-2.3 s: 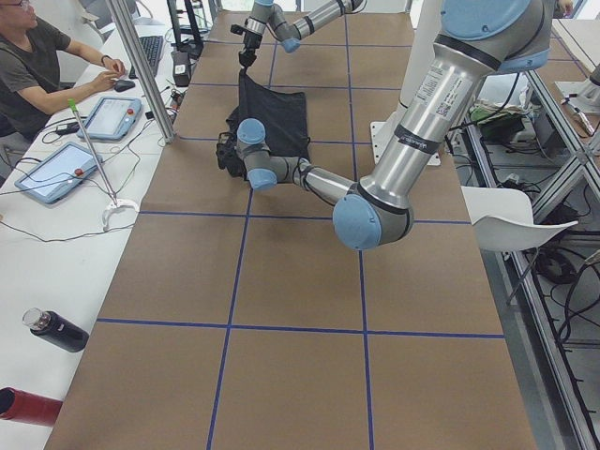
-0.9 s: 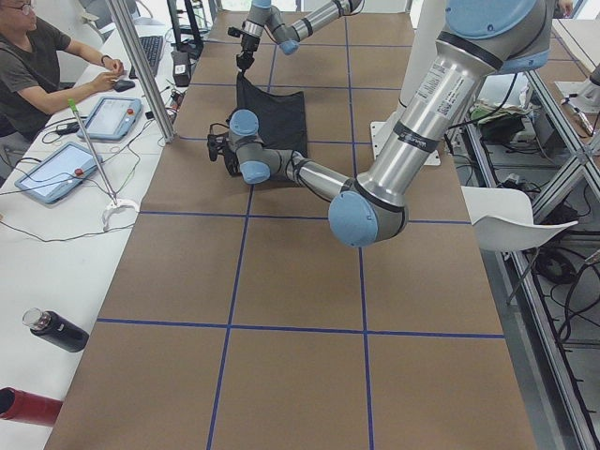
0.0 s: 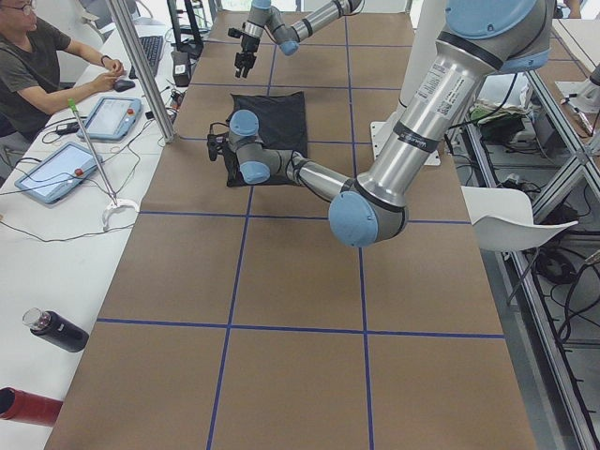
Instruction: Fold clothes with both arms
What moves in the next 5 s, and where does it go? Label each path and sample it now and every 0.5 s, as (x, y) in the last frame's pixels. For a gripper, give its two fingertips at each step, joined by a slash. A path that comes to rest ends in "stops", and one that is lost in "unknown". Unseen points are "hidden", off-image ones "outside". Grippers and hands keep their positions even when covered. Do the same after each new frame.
black garment: (268, 139) (268, 139) (268, 139) (268, 139) (268, 139) (268, 139) (268, 139) (269, 139) (273, 139) (287, 140) (301, 142)
robot's left gripper: (238, 174)/(236, 153) (238, 170)/(237, 147) (239, 165)/(238, 142) (239, 163)/(238, 140) stops
robot's right gripper: (241, 76)/(247, 76) (250, 78)/(259, 78) (272, 82)/(279, 82) (288, 87)/(294, 86) (294, 92)/(300, 90) (296, 94)/(303, 92) (298, 96)/(303, 94) (299, 97)/(301, 96) (312, 99)/(313, 99) (345, 106)/(345, 106) (367, 112)/(367, 112)

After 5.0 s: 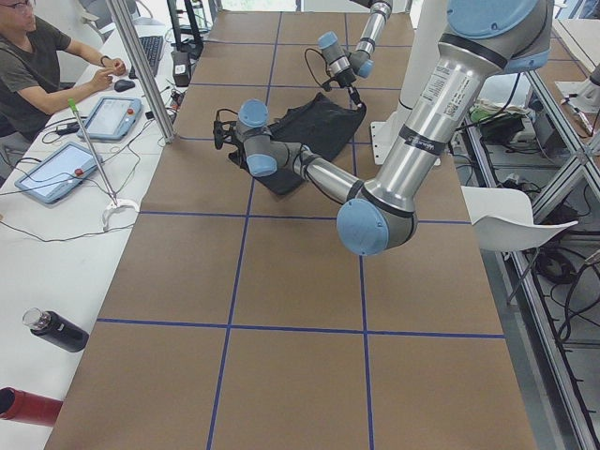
black garment: (301, 142) (303, 142) (304, 142) (306, 143) (306, 143) (305, 143) (304, 143) (302, 143) (299, 142) (294, 142) (287, 142)
robot's left gripper: (243, 162)/(241, 139) (244, 162)/(244, 139) (254, 174)/(252, 152) (272, 193)/(270, 171) (282, 197)/(278, 176) (286, 195)/(284, 180) (285, 185)/(285, 185) (275, 182)/(274, 181) (256, 173)/(256, 173) (236, 161)/(235, 160) (219, 155)/(219, 155)
robot's right gripper: (367, 112)/(367, 112) (366, 110)/(368, 109) (328, 92)/(334, 93) (309, 81)/(316, 84) (305, 78)/(313, 81) (303, 76)/(311, 80) (303, 76)/(311, 79) stops

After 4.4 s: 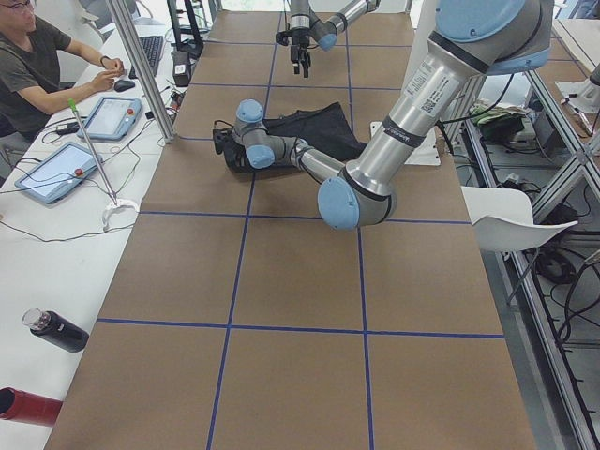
black garment: (295, 142) (288, 142) (281, 142) stops
robot's left gripper: (238, 162)/(238, 162) (221, 156)/(221, 156) (215, 153)/(215, 153) (213, 159)/(213, 149) (213, 165)/(213, 144) (220, 164)/(221, 142) (225, 163)/(226, 140) stops
robot's right gripper: (300, 73)/(308, 77) (299, 73)/(308, 76) (295, 73)/(304, 77) (294, 75)/(302, 78) (297, 89)/(302, 90) (303, 100)/(306, 97) (306, 105)/(305, 99) (306, 110)/(304, 102) (311, 116)/(308, 104) (323, 117)/(319, 104) (327, 117)/(322, 104)

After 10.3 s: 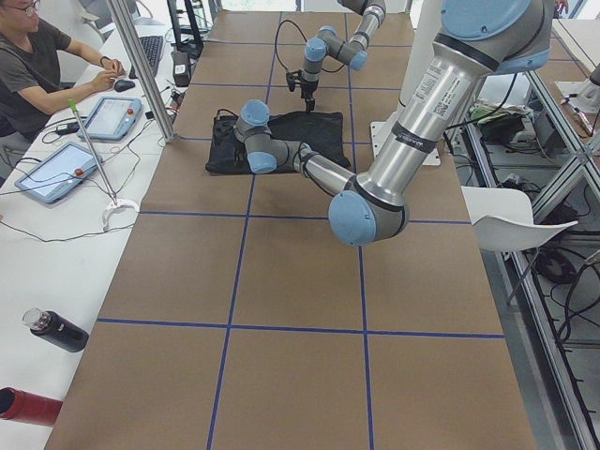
robot's left gripper: (237, 162)/(237, 140) (237, 163)/(237, 141) (237, 164)/(237, 142) (237, 165)/(237, 143) (237, 165)/(237, 143) (239, 164)/(239, 142) (240, 163)/(240, 141) (240, 161)/(240, 140) (241, 155)/(242, 132) (241, 151)/(242, 128) (240, 150)/(242, 127)
robot's right gripper: (310, 112)/(306, 98) (309, 110)/(305, 96) (303, 112)/(299, 98) (291, 118)/(287, 104) (285, 122)/(282, 108) (282, 118)/(279, 105) (280, 114)/(276, 100) (276, 109)/(272, 96) (271, 108)/(267, 95) (265, 113)/(262, 100) (259, 117)/(256, 104)

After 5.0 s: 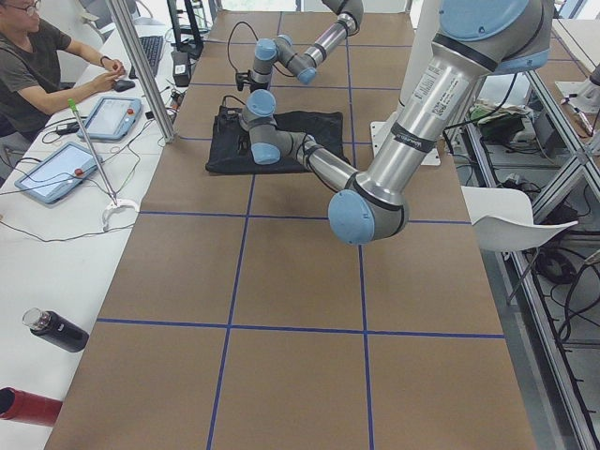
robot's left gripper: (240, 150)/(242, 127) (240, 150)/(242, 127) (240, 150)/(242, 128) (243, 147)/(244, 124) (278, 144)/(276, 121) (321, 147)/(316, 125) (344, 156)/(337, 136) (348, 164)/(340, 144) (347, 169)/(339, 149) stops
robot's right gripper: (259, 117)/(256, 104) (255, 117)/(252, 104) (252, 114)/(250, 101) (250, 108)/(248, 96) (263, 96)/(261, 86) (289, 82)/(290, 75) (303, 79)/(305, 74) stops

